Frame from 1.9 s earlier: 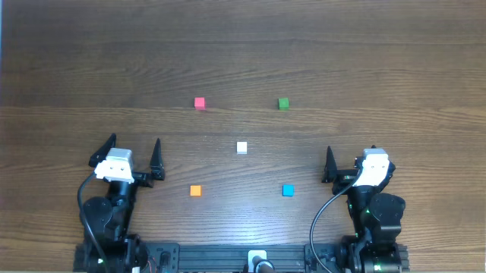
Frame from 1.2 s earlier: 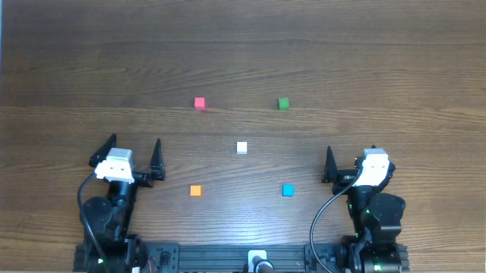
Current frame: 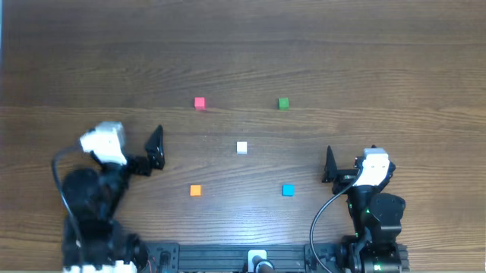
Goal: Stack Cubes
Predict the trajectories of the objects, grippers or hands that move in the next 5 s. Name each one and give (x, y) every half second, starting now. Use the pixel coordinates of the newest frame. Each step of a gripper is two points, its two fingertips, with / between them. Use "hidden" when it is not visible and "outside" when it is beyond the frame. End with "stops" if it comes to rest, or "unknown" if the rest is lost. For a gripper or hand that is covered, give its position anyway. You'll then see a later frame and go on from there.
robot's left gripper: (119, 123)/(158, 127) (160, 68)/(197, 64) (186, 97)/(217, 97) (188, 102)/(214, 102) (193, 104)/(208, 104) (198, 107)/(205, 106) (245, 137)/(253, 136) (238, 145)/(247, 145) stops

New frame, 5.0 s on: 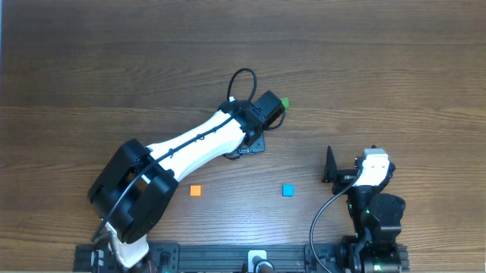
robot's left gripper: (238, 144)/(245, 143) (233, 145)/(250, 143) (208, 138)/(247, 132) (177, 186)/(212, 178) (180, 191)/(214, 185) (186, 189)/(210, 186) (192, 188)/(204, 187) (193, 189)/(201, 188) (228, 136)/(236, 135) (236, 140)/(244, 140) (238, 139)/(246, 138)

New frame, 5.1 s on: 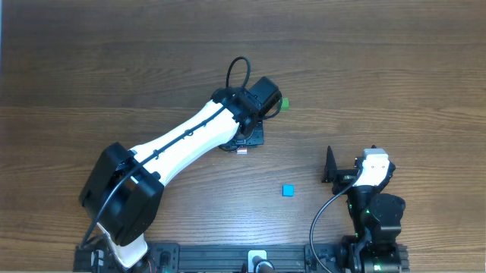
robot's left gripper: (238, 139)/(246, 138) (238, 140)/(246, 139) (237, 140)/(245, 140) (236, 140)/(247, 139) (224, 137)/(259, 134) (166, 73)/(207, 58) (80, 93)/(123, 81) (99, 127)/(141, 129) (120, 131)/(158, 136) (126, 132)/(163, 139) (129, 135)/(166, 142)

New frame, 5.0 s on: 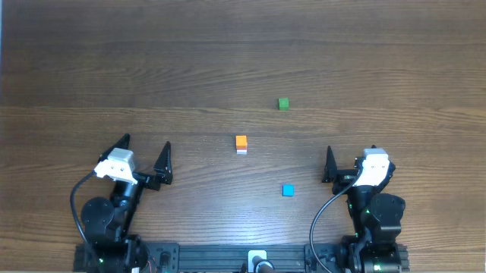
robot's right gripper: (331, 148)/(370, 147) (331, 148)/(371, 147) (322, 141)/(362, 134) (325, 120)/(369, 109) (282, 95)/(318, 90) (269, 101)/(303, 101) (271, 102)/(298, 101) (276, 104)/(295, 102) (280, 106)/(292, 105) (283, 108)/(288, 107) (285, 105)/(289, 105)

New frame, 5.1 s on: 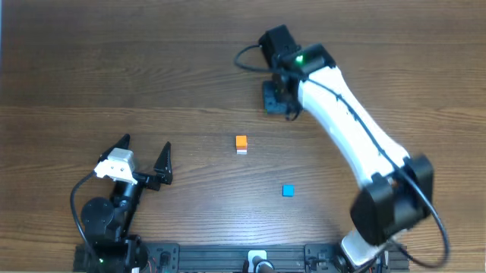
robot's right gripper: (278, 106)/(283, 106) (238, 133)/(243, 132) (238, 139)/(243, 138) (239, 141)/(244, 141) (239, 141)/(243, 141) (225, 142)/(257, 140) (227, 156)/(265, 149) (269, 192)/(305, 190) (271, 189)/(299, 189) (278, 189)/(292, 189) (282, 189)/(288, 189)

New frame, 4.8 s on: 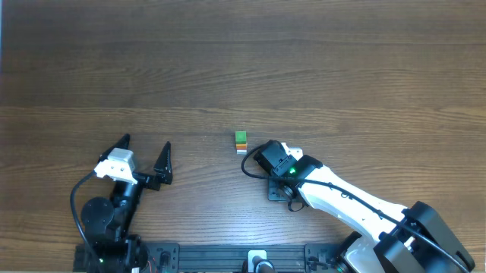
robot's right gripper: (281, 189)/(289, 189) (275, 169)/(281, 169) (244, 130)/(250, 129) (238, 132)/(244, 132) (237, 132)/(242, 132) (237, 133)/(242, 132) (235, 133)/(244, 133) (222, 134)/(259, 133) (257, 86)/(300, 84) (342, 110)/(389, 112) (348, 132)/(391, 137)

